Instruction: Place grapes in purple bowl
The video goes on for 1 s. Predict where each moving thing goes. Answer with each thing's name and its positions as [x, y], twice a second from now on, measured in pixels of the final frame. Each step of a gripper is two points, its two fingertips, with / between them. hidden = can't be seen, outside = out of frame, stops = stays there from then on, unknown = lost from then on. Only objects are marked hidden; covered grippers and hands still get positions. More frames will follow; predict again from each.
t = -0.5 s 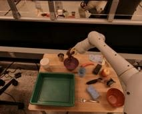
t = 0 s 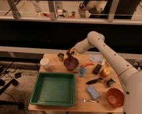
bunch of dark red grapes: [70, 56] [70, 56] [71, 63]
robot's right gripper: [72, 56]/[69, 51] [74, 59]/[67, 48] [74, 60]/[67, 47]

